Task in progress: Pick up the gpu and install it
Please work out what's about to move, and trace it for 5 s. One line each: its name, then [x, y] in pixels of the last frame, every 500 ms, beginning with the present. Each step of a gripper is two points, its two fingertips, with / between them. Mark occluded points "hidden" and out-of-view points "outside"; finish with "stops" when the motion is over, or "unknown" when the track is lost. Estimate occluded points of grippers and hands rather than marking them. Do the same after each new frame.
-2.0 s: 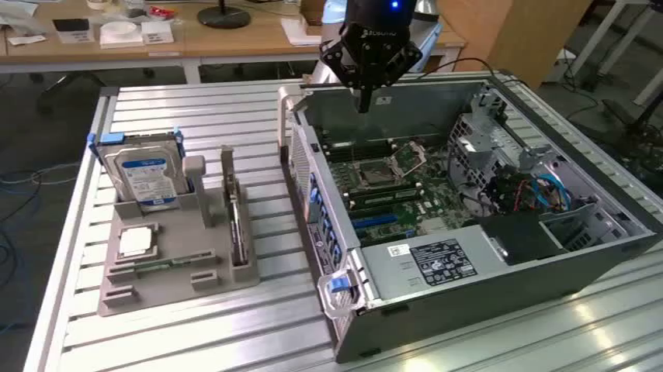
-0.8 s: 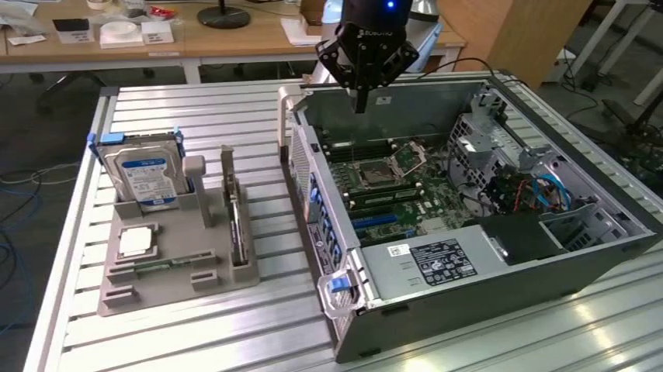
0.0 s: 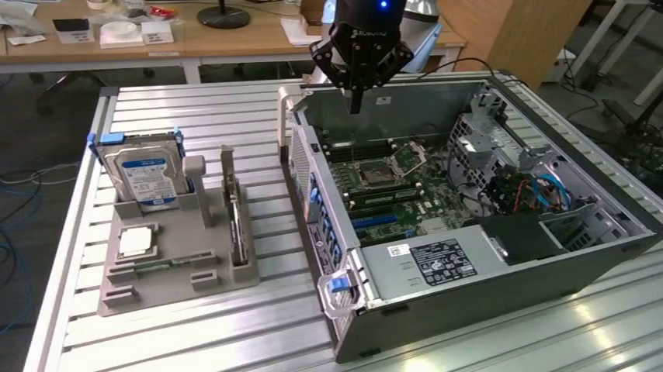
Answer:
gripper: [352, 111]/[352, 111] [348, 111]/[347, 111] [342, 112]/[342, 112] [337, 112]/[337, 112] [333, 113]/[332, 113] [328, 113]/[327, 113] [323, 114]/[323, 114] [318, 114]/[318, 114] [313, 115]/[313, 115] [308, 115]/[307, 115] [302, 116]/[302, 116]

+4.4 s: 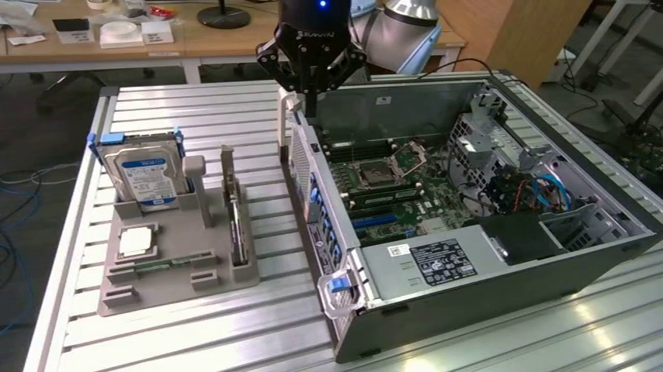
gripper: [309, 115]/[308, 115] [303, 116]/[303, 116] [298, 116]/[297, 116] [292, 117]/[291, 117] [287, 118]/[286, 118] [282, 118]/[281, 118] [276, 119]/[276, 119] [271, 120]/[271, 120] [266, 121]/[266, 121] [261, 122]/[261, 122] [257, 123]/[256, 123]

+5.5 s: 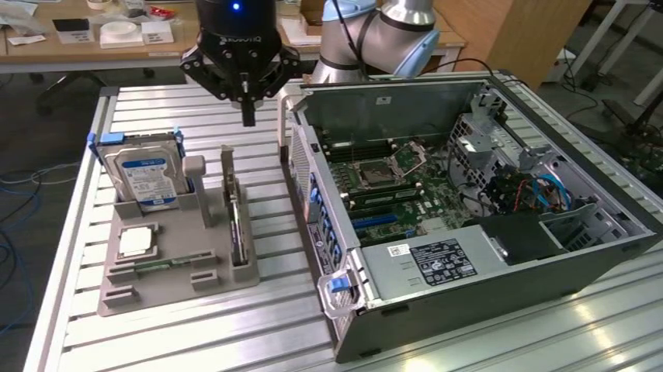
gripper: [250, 124]/[249, 124] [242, 125]/[242, 125] [236, 127]/[235, 127] [229, 130]/[228, 130] [218, 132]/[218, 132] [209, 134]/[209, 134] [209, 134]/[209, 134] [209, 134]/[209, 134] [209, 134]/[209, 134] [217, 133]/[200, 134] [225, 132]/[192, 134]

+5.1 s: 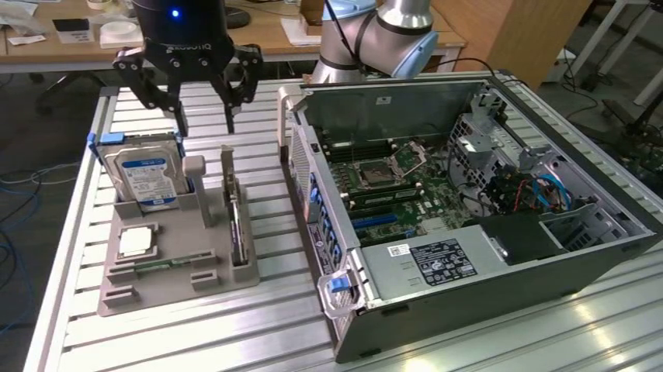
gripper: [228, 131]/[189, 134] [234, 131]/[182, 135] [234, 134]/[183, 139] [235, 139]/[184, 145] [235, 145]/[185, 151] [236, 151]/[186, 157] [236, 155]/[187, 160] [237, 159]/[188, 165] [237, 162]/[189, 168] stops

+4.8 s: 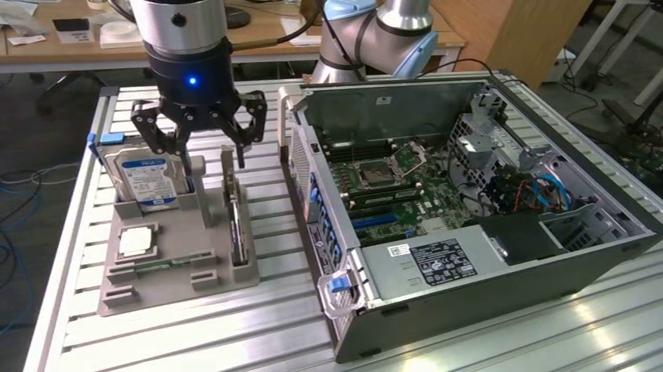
gripper: [239, 166]/[191, 172] [240, 168]/[192, 174] [240, 170]/[193, 177] [241, 173]/[194, 179] [242, 175]/[195, 181] [243, 176]/[196, 183] [243, 178]/[197, 184] [243, 179]/[198, 186] [244, 181]/[199, 188] stops

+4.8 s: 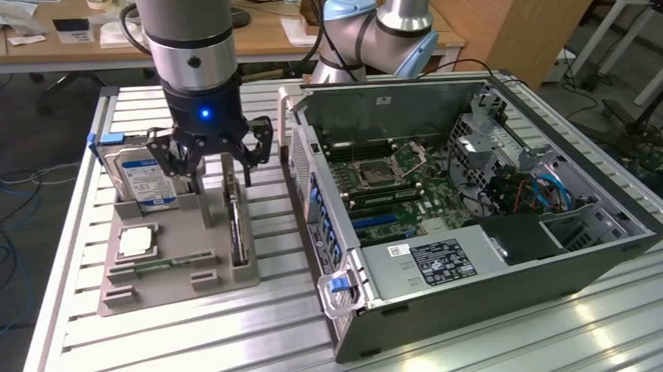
gripper: [246, 184]/[201, 191] [246, 186]/[201, 193] [247, 188]/[202, 195] [247, 190]/[203, 197] [247, 192]/[204, 198] [248, 193]/[204, 200] [248, 195]/[205, 202] [248, 197]/[205, 204] [249, 200]/[206, 206] [249, 203]/[207, 210] [250, 206]/[208, 213]

